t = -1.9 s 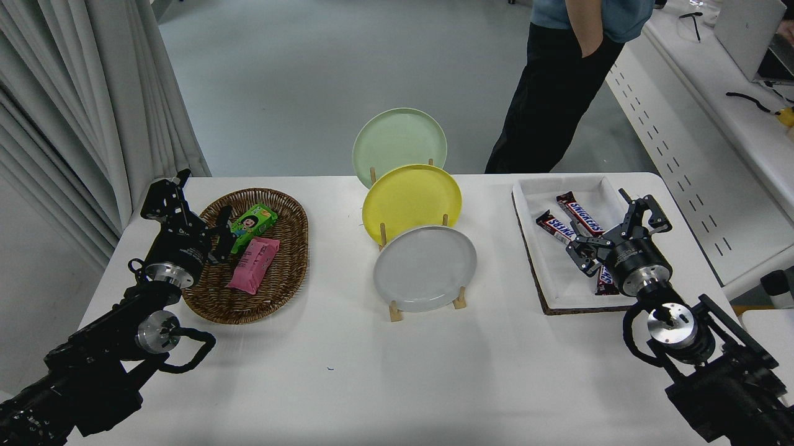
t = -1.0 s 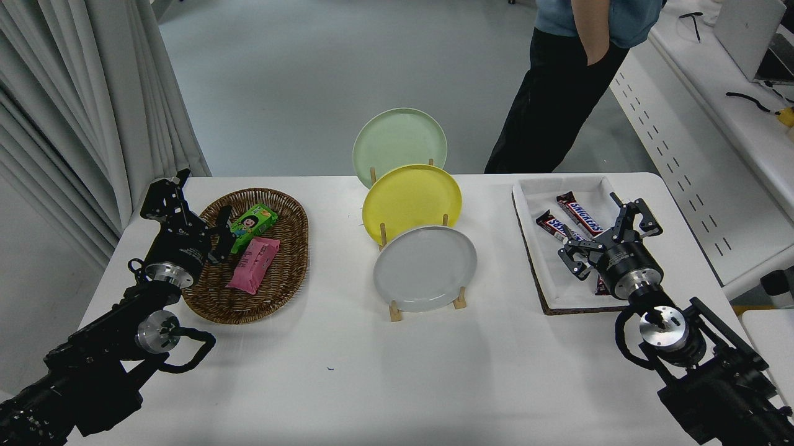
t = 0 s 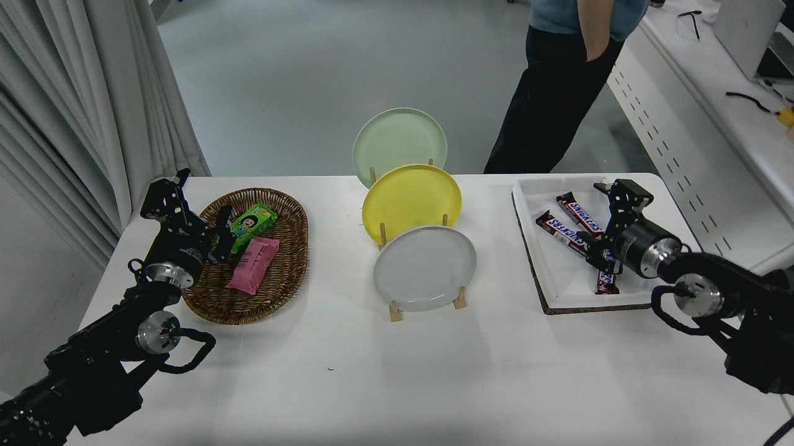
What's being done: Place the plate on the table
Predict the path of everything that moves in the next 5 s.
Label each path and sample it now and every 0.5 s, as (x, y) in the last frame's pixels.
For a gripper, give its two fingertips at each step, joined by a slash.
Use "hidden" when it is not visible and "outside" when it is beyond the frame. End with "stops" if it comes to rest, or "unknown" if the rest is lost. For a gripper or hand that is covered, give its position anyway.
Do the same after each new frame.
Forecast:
robot's right gripper: (603, 183)/(585, 227) (582, 178)/(578, 224) (565, 175)/(560, 223) (556, 163)/(548, 215) (529, 181)/(521, 233) (483, 217)/(482, 270) (464, 185)/(468, 238) (451, 195)/(458, 247) (430, 192)/(432, 245) (442, 182)/(439, 234) (451, 188)/(443, 239)

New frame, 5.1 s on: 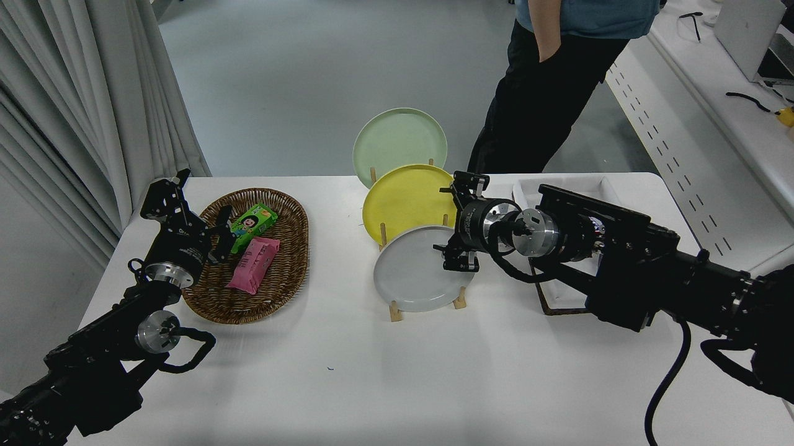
robot's right gripper: (449, 189)/(442, 240) (446, 190)/(438, 240) (443, 193)/(437, 232) (437, 202)/(432, 234) (435, 209)/(430, 237) (433, 211)/(430, 232) (434, 214)/(432, 227) (439, 212)/(437, 225) (439, 214)/(437, 224) stops

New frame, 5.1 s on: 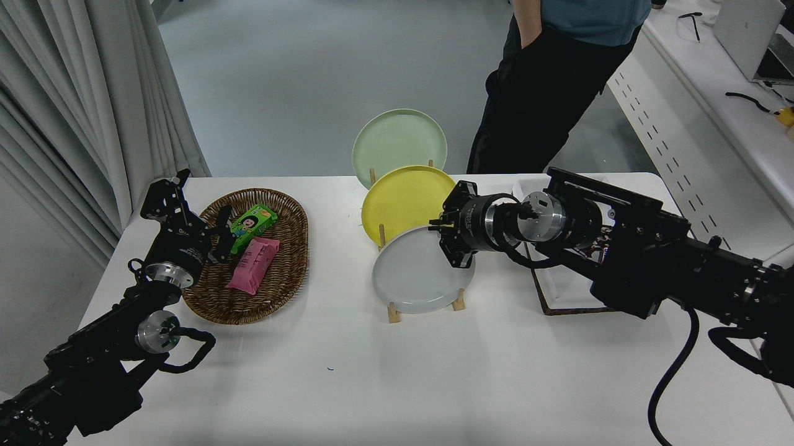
grey plate: (423, 269) (422, 268) (431, 224) (403, 202) (363, 226) (335, 267) (348, 291) (369, 321) (362, 349) (361, 368) (369, 381)
robot's right gripper: (438, 222)/(438, 224) (436, 221)/(436, 221) (447, 165)/(447, 166) (435, 137)/(435, 137) (401, 176)/(401, 176) (372, 222)/(372, 222) (395, 248)/(395, 248) (412, 287)/(412, 287) (405, 313)/(405, 313) (406, 333)/(406, 333) (413, 348)/(413, 348)

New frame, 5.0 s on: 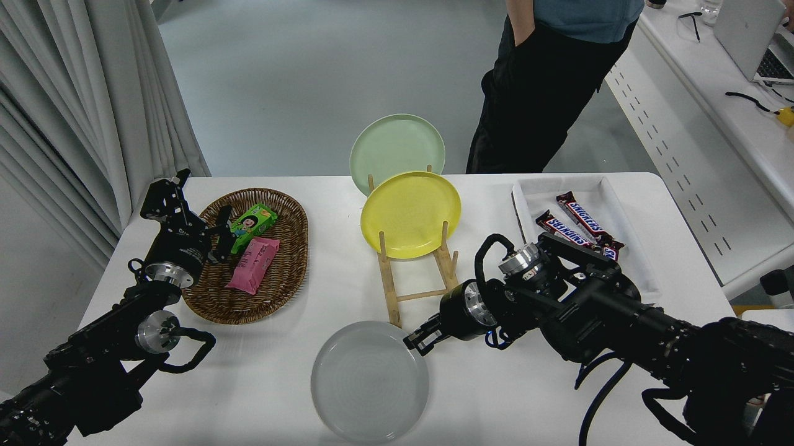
grey plate: (370, 382) (380, 383) stops
robot's right gripper: (413, 348)/(413, 348) (423, 348)/(423, 348) (424, 345)/(424, 345) (427, 343)/(427, 343) (434, 339)/(424, 347) (444, 325)/(413, 354) (409, 309)/(382, 345) (364, 260)/(341, 304) (346, 158)/(321, 211) (427, 56)/(388, 106) (514, 84)/(478, 130)

